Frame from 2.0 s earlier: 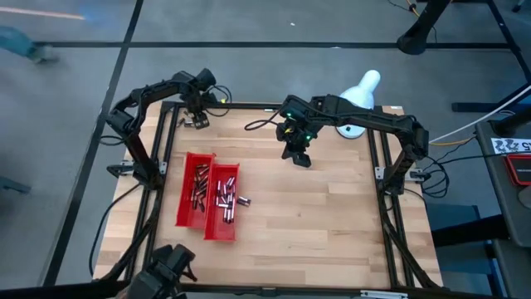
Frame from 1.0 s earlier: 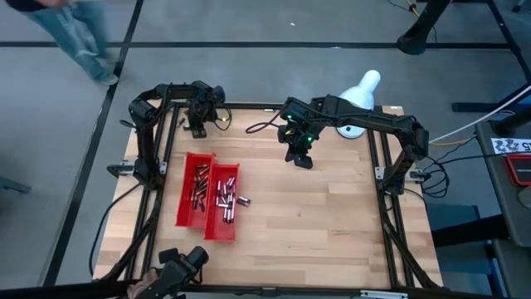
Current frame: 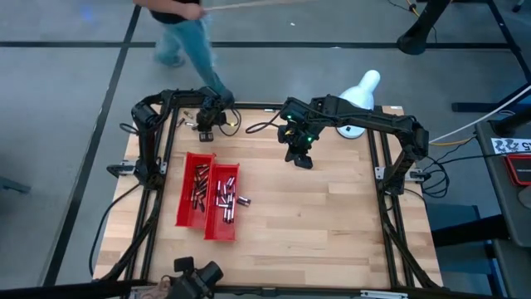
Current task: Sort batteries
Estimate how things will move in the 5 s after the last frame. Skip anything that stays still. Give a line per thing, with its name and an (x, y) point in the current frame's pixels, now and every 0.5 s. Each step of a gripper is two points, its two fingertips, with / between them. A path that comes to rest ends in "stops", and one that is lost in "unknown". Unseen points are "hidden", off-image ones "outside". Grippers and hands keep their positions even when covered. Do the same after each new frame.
robot's left gripper: (202, 129)/(203, 130) (210, 120)/(210, 122) (201, 139)/(202, 140) (197, 162)/(199, 164) (193, 170)/(196, 173) (190, 154)/(195, 161) (190, 129)/(195, 136) (190, 122)/(195, 128) (189, 121)/(191, 127) (188, 126)/(189, 132) (189, 131)/(189, 132)

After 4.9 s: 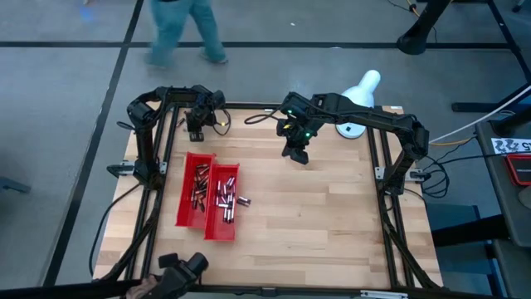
robot's left gripper: (188, 130)/(188, 133) (197, 127)/(197, 127) (211, 123)/(211, 124) (219, 164)/(220, 165) (221, 184)/(222, 186) (222, 177)/(223, 185) (212, 163)/(210, 171) (207, 157)/(206, 166) (202, 158)/(200, 166) stops
robot's right gripper: (283, 156)/(283, 155) (281, 155)/(281, 155) (281, 155)/(281, 155) (281, 155)/(281, 155) (284, 156)/(284, 156) (282, 155)/(282, 155) (266, 167)/(266, 167) (249, 193)/(250, 191) (247, 206)/(253, 195) (247, 203)/(252, 195) (252, 200)/(257, 193)

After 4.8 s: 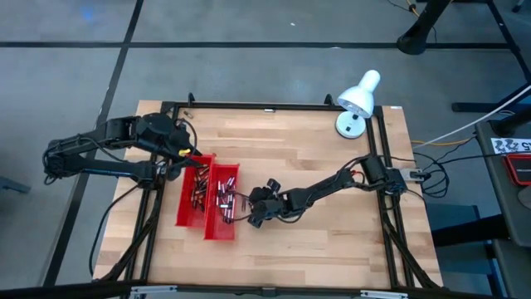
large silver battery: hidden hidden hidden hidden hidden (230, 177) (224, 177) (224, 184) (225, 197) stops
robot's left gripper: (202, 156)/(201, 164) (203, 152)/(203, 159) (205, 149)/(206, 157) (204, 145)/(206, 152) (205, 138)/(207, 146) (211, 131)/(214, 138) stops
robot's right gripper: (250, 203)/(255, 195) (254, 197)/(257, 193) (255, 192)/(256, 189) (271, 180)/(272, 178) (251, 170)/(251, 168) (237, 181)/(237, 178) (230, 181)/(230, 179) (229, 181)/(229, 175) (247, 136)/(253, 130) (257, 126)/(262, 123) (259, 115)/(264, 114)

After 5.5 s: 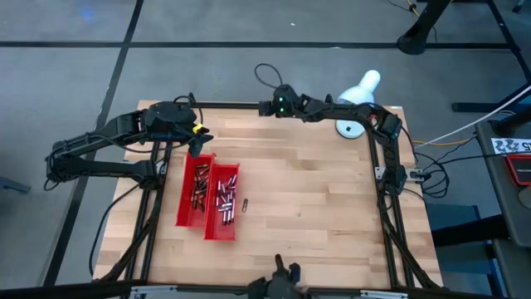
small silver battery: hidden hidden hidden (285, 121) (287, 121) (289, 120) hidden hidden hidden (236, 129) hidden
robot's left gripper: (209, 131)/(213, 136) (209, 131)/(213, 136) (210, 132)/(213, 138) (210, 133)/(213, 139) (210, 134)/(213, 141) (209, 135)/(212, 142) (209, 135)/(212, 141) (210, 135)/(212, 141) (210, 135)/(212, 141) (209, 136)/(212, 142) (202, 122)/(208, 125)
robot's right gripper: (262, 108)/(269, 108) (263, 106)/(276, 105) (264, 116)/(277, 114) (266, 113)/(280, 112) (265, 111)/(279, 110) (274, 114)/(287, 109) (279, 123)/(290, 117) (279, 128)/(285, 125) (285, 127)/(286, 127) (286, 126)/(286, 126) (256, 113)/(256, 113)

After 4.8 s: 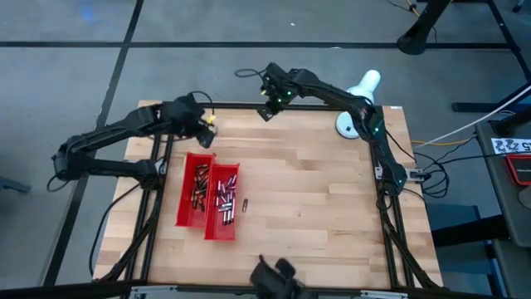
robot's left gripper: (207, 129)/(212, 133) (193, 116)/(200, 117) (189, 121)/(196, 122) (188, 124)/(195, 125) (198, 125)/(203, 129) (195, 129)/(197, 136) (187, 129)/(188, 141) (180, 126)/(181, 137) (179, 127)/(178, 139) stops
robot's right gripper: (269, 115)/(269, 115) (255, 121)/(255, 121) (267, 139)/(267, 139) (267, 143)/(267, 143) (274, 151)/(274, 151) (285, 152)/(285, 152) (275, 145)/(275, 145) stops

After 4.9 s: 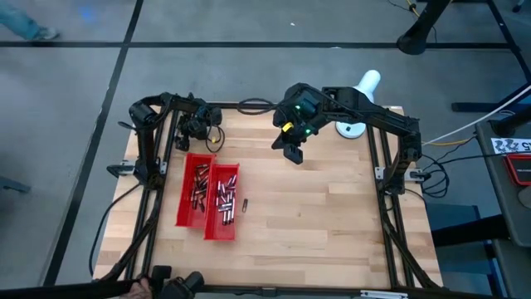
robot's left gripper: (177, 130)/(174, 141) (178, 128)/(177, 138) (184, 126)/(185, 137) (207, 142)/(209, 152) (223, 168)/(218, 180) (228, 166)/(223, 183) (218, 156)/(218, 172) (207, 134)/(213, 148) (204, 106)/(212, 118) (211, 100)/(218, 111) (210, 103)/(217, 114)
robot's right gripper: (273, 148)/(273, 148) (271, 147)/(271, 147) (271, 147)/(271, 147) (271, 147)/(271, 147) (272, 147)/(272, 147) (273, 152)/(273, 152) (272, 150)/(272, 149) (286, 139)/(286, 139) (266, 180)/(267, 177) (250, 212)/(257, 192) (243, 219)/(245, 199)

